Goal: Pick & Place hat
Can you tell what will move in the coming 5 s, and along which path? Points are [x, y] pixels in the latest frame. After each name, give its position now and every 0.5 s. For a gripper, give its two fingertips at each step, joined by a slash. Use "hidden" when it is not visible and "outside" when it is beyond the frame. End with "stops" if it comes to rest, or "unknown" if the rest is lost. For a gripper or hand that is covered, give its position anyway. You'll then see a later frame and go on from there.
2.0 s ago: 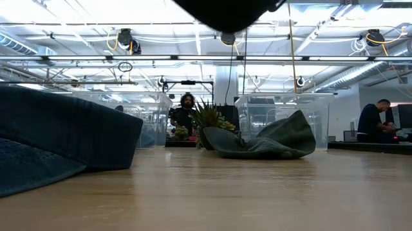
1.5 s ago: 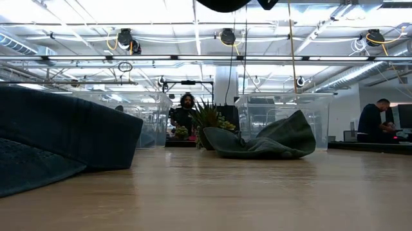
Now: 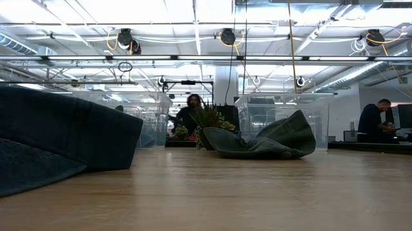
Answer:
robot's right gripper: outside outside outside outside outside outside outside outside outside outside/[223, 1] outside

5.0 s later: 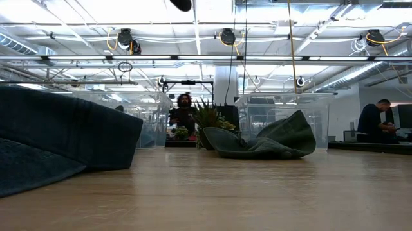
dark blue baseball cap: [178, 1] [145, 5] [141, 10] [136, 19] [127, 43] [128, 68] [124, 94] [124, 109] [125, 113] [124, 117] [124, 118]
robot's left gripper: outside outside outside outside [142, 19]/[142, 18] [143, 44]/[144, 43] [140, 69]/[141, 68] [133, 86]/[134, 85] [127, 96]/[128, 96] [114, 108]/[115, 108] [114, 120]/[115, 120]

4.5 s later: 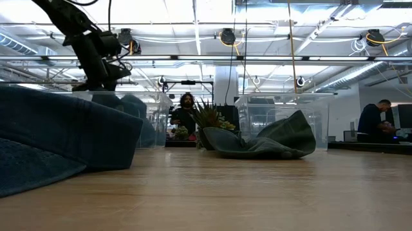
robot's left gripper: [114, 108]/[115, 108] [114, 120]/[115, 120] [111, 113]/[120, 111] [108, 98]/[123, 94] [124, 67]/[135, 51] [140, 29]/[143, 4] outside outside outside outside outside

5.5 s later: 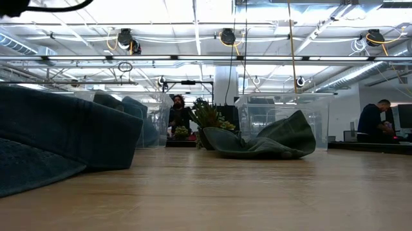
dark blue baseball cap: [55, 136] [55, 136] [55, 136] [53, 136] [51, 136] [49, 136] [55, 129] [72, 100] [110, 52] [150, 26] [171, 14]
robot's left gripper: outside outside outside [13, 112]/outside outside outside outside [30, 17]/[29, 17] outside outside outside

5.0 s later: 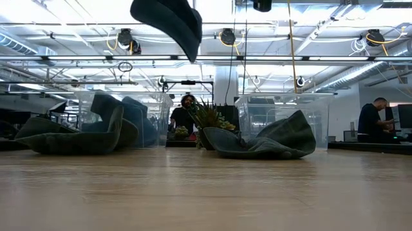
dark blue baseball cap: [171, 14] [184, 3] [200, 1] hidden hidden hidden hidden hidden hidden hidden hidden

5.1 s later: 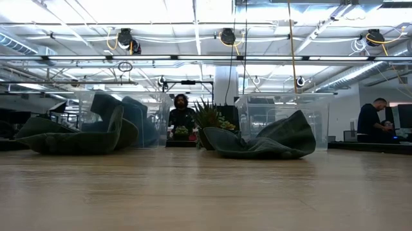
dark blue baseball cap: hidden hidden hidden hidden hidden hidden hidden [151, 18] [142, 37] [134, 53] [133, 66]
robot's left gripper: outside outside outside outside outside outside outside outside [155, 10]/[155, 10] [150, 21]/[150, 21] [147, 33]/[147, 33]

